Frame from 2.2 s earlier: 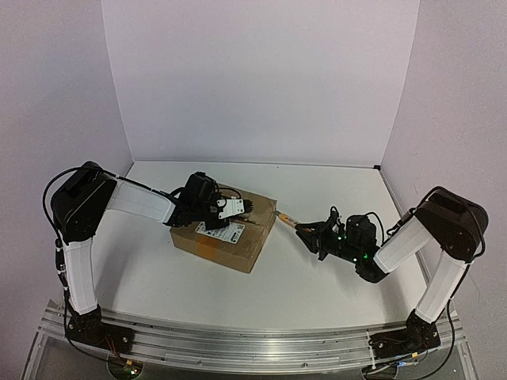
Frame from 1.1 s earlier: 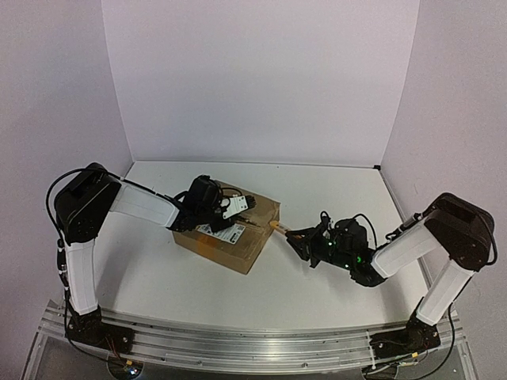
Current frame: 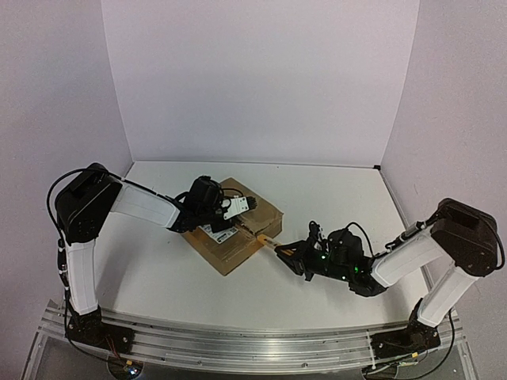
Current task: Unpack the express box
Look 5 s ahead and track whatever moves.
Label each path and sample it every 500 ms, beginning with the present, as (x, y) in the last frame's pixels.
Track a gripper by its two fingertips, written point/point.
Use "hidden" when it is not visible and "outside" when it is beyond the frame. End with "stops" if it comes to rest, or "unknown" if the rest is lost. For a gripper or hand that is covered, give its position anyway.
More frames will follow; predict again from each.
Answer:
brown cardboard box: (231, 226) (232, 226) (226, 221) (227, 223) (227, 224) (227, 226) (228, 229) (228, 231) (228, 234) stops
orange utility knife: (276, 246) (275, 251) (281, 283) (282, 260) (278, 251) (284, 249) (294, 239) (293, 233) (293, 229) (292, 224) (290, 216)
robot's left gripper: (234, 211)/(234, 211) (236, 212)/(236, 212) (231, 207)/(231, 207) (233, 210)/(233, 210) (232, 211)/(233, 211) (233, 213)/(233, 213) (233, 218)/(233, 218) (231, 217)/(231, 217) (227, 221)/(227, 221) stops
robot's right gripper: (275, 251)/(277, 255) (274, 256)/(276, 260) (287, 286)/(290, 289) (285, 263)/(288, 266) (282, 256)/(284, 260) (285, 251)/(286, 255) (297, 240)/(299, 243) (292, 234)/(294, 238) (290, 229)/(292, 231) (292, 224)/(295, 226) (294, 214)/(297, 216)

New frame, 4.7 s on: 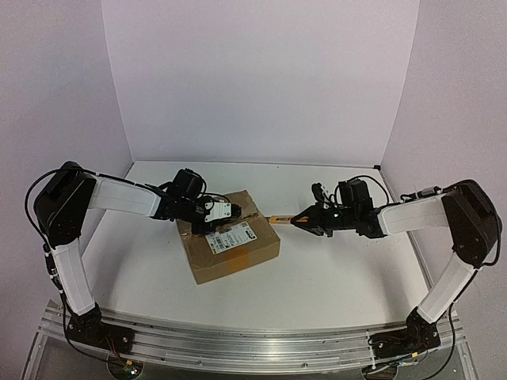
brown cardboard box: (227, 237) (228, 237) (226, 235) (225, 230) (216, 227) (215, 227) (215, 227) (229, 229) (241, 231) (244, 232) (246, 232)
orange utility knife: (290, 220) (289, 213) (284, 205) (296, 192) (297, 199) (281, 214) (276, 219) (286, 213) (294, 201) (291, 180) (302, 191)
robot's left gripper: (224, 224)/(224, 224) (227, 225)/(227, 225) (224, 224)/(224, 224) (229, 206)/(229, 206) (213, 205)/(213, 205) (212, 212)/(219, 216) (200, 168)/(213, 175) (168, 211)/(176, 216) (194, 235)/(198, 246) (219, 250)/(216, 264) (235, 208)/(236, 226)
robot's right gripper: (293, 220)/(296, 222) (294, 214)/(297, 215) (283, 208)/(286, 210) (294, 194)/(298, 195) (301, 200)/(305, 200) (276, 217)/(280, 219) (276, 222)/(280, 224) (291, 213)/(296, 214) (281, 209)/(285, 209) (268, 186)/(272, 186) (297, 189)/(302, 190)

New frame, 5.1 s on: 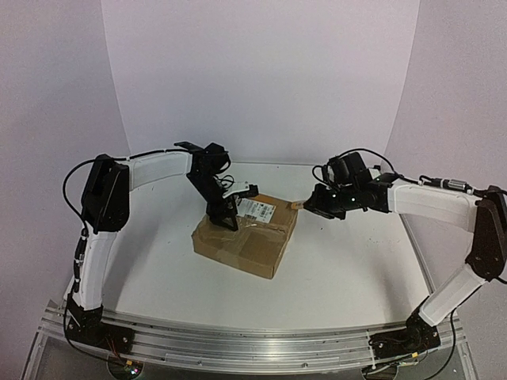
brown cardboard box: (246, 233) (246, 242) (242, 247) (238, 250) (237, 250) (234, 246) (226, 239) (218, 234) (221, 233) stops
orange utility knife: (309, 203) (322, 215) (321, 221) (313, 223) (312, 225) (309, 230) (301, 231) (292, 225) (295, 226) stops
robot's left gripper: (236, 215)/(237, 230) (237, 228)/(236, 234) (230, 241)/(230, 241) (227, 242)/(227, 242) (227, 242)/(227, 242) (222, 235)/(222, 235) (218, 217)/(222, 231) (213, 243)/(196, 275) (217, 244)/(207, 270) (220, 243)/(213, 266) (220, 242)/(213, 265)
robot's right gripper: (306, 206)/(310, 207) (323, 217)/(327, 220) (328, 227)/(332, 230) (315, 225)/(318, 228) (314, 226)/(316, 230) (310, 235)/(312, 238) (300, 232)/(303, 235) (291, 228)/(294, 230) (290, 225)/(293, 228) (298, 238)/(301, 240) (298, 229)/(301, 232)

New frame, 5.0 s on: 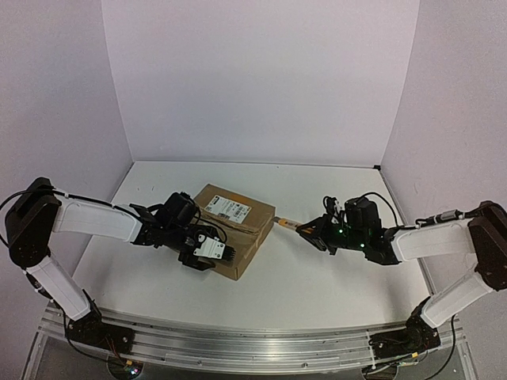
orange utility knife: (297, 227) (297, 221) (296, 218) (297, 219) (295, 219) (295, 219) (294, 219) (291, 222) (288, 222) stops
robot's left gripper: (220, 242)/(213, 265) (220, 242)/(213, 265) (220, 242)/(213, 265) (220, 242)/(214, 265) (220, 241)/(214, 265) (220, 242)/(214, 265) (220, 241)/(214, 265) (221, 241)/(215, 264) (227, 237)/(225, 259) (230, 234)/(230, 256) (232, 232)/(233, 253)
robot's right gripper: (298, 230)/(300, 232) (298, 222)/(300, 225) (296, 220)/(299, 223) (299, 222)/(301, 225) (296, 222)/(298, 225) (296, 221)/(298, 224) (295, 222)/(297, 225) (291, 225)/(293, 228) (287, 225)/(290, 229) stops

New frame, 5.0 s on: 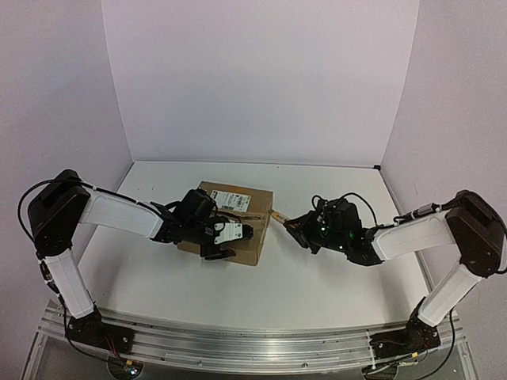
brown cardboard box: (227, 222) (228, 221) (226, 218) (223, 215) (216, 213) (218, 221) (218, 221) (218, 221) (218, 230) (219, 245) (220, 259)
orange utility knife: (286, 222) (283, 228) (277, 243) (276, 254) (306, 258) (336, 250) (337, 257) stops
robot's left gripper: (232, 232)/(233, 253) (233, 232)/(234, 252) (231, 227)/(234, 247) (230, 224)/(233, 244) (223, 222)/(226, 242) (225, 230)/(228, 250) (227, 223)/(231, 245) (199, 176)/(204, 203) (212, 181)/(214, 207) (159, 188)/(164, 214) (153, 211)/(158, 234)
robot's right gripper: (284, 226)/(287, 229) (284, 228)/(286, 231) (271, 253)/(274, 256) (269, 261)/(272, 265) (302, 267)/(306, 270) (332, 248)/(335, 251) (342, 257)/(355, 271) (304, 187)/(331, 201) (250, 168)/(271, 177) (251, 200)/(266, 207) (262, 271)/(282, 272)

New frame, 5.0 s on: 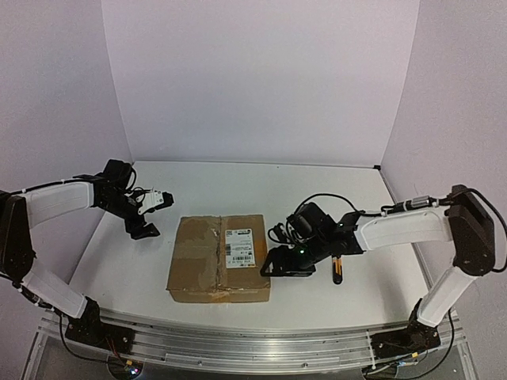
brown cardboard box: (219, 259) (222, 261) (224, 261) (228, 261) (231, 259) (232, 255) (233, 252) (234, 250) (234, 248) (235, 249) (235, 253)
robot's left gripper: (153, 211)/(158, 234) (163, 223)/(167, 243) (175, 237)/(177, 257) (178, 239)/(180, 259) (182, 239)/(185, 259) (178, 199)/(184, 222) (189, 216)/(190, 253) (191, 219)/(198, 245) (191, 205)/(202, 236) (196, 216)/(201, 230) (195, 205)/(196, 205)
robot's right gripper: (262, 271)/(282, 272) (231, 205)/(254, 209) (212, 242)/(231, 248) (209, 249)/(229, 257) (209, 250)/(215, 254) (214, 226)/(215, 227) (215, 216)/(216, 217) (221, 206)/(221, 207) (218, 210)/(218, 211) (218, 209)/(218, 210) (228, 197)/(243, 196)

